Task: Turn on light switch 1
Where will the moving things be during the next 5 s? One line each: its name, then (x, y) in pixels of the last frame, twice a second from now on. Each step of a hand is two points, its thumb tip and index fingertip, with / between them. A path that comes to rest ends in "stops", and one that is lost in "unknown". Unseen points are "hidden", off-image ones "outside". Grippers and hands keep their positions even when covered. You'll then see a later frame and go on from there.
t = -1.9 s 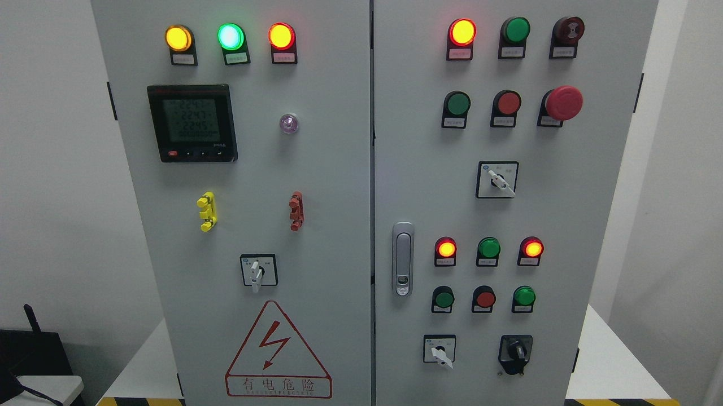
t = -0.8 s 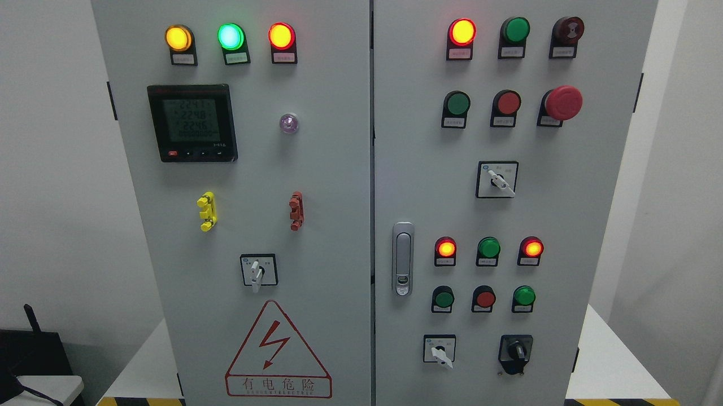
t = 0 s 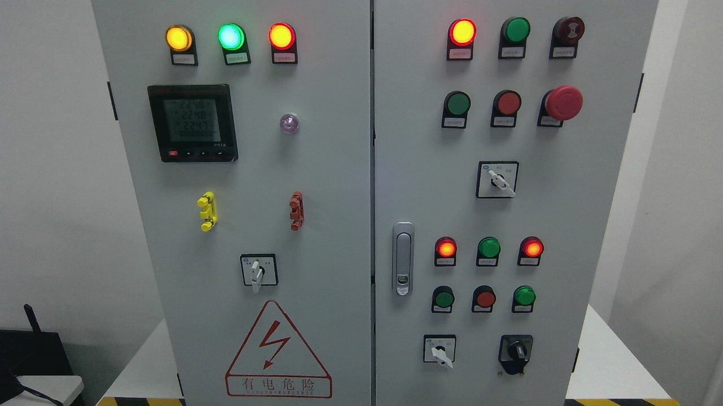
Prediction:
grey robot hand: outside outside outside outside outside (119, 404)/(138, 397) (169, 370)/(185, 365) (215, 347)/(211, 347) (236, 330)/(226, 337) (244, 315)/(233, 325) (250, 300)/(237, 313)

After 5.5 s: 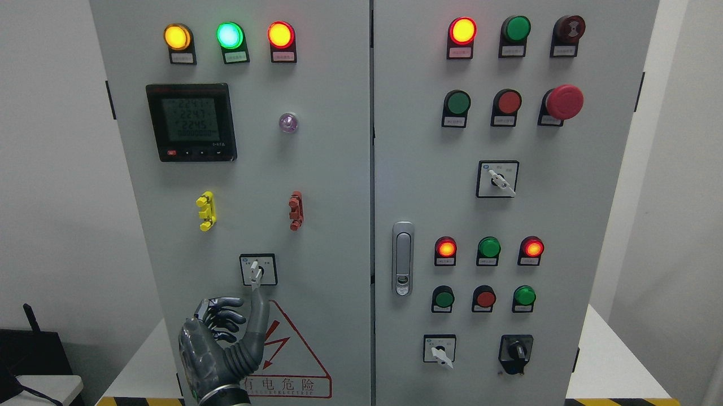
grey robot hand: (256, 284)/(242, 301) (260, 279)/(245, 295) (263, 274)/(247, 286) (266, 271)/(249, 284) (268, 269)/(250, 283) stops

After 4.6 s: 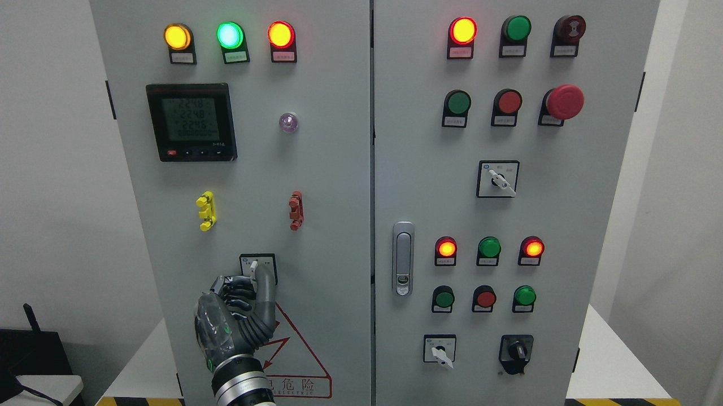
grey robot hand: (263, 266)/(251, 282) (263, 266)/(251, 282) (261, 266)/(251, 282) (256, 266)/(249, 282) (251, 266)/(248, 281) (246, 264)/(246, 281) (252, 262)/(247, 281) (252, 267)/(248, 287) (251, 274)/(249, 294) (260, 285)/(253, 304) (240, 347)/(230, 358)

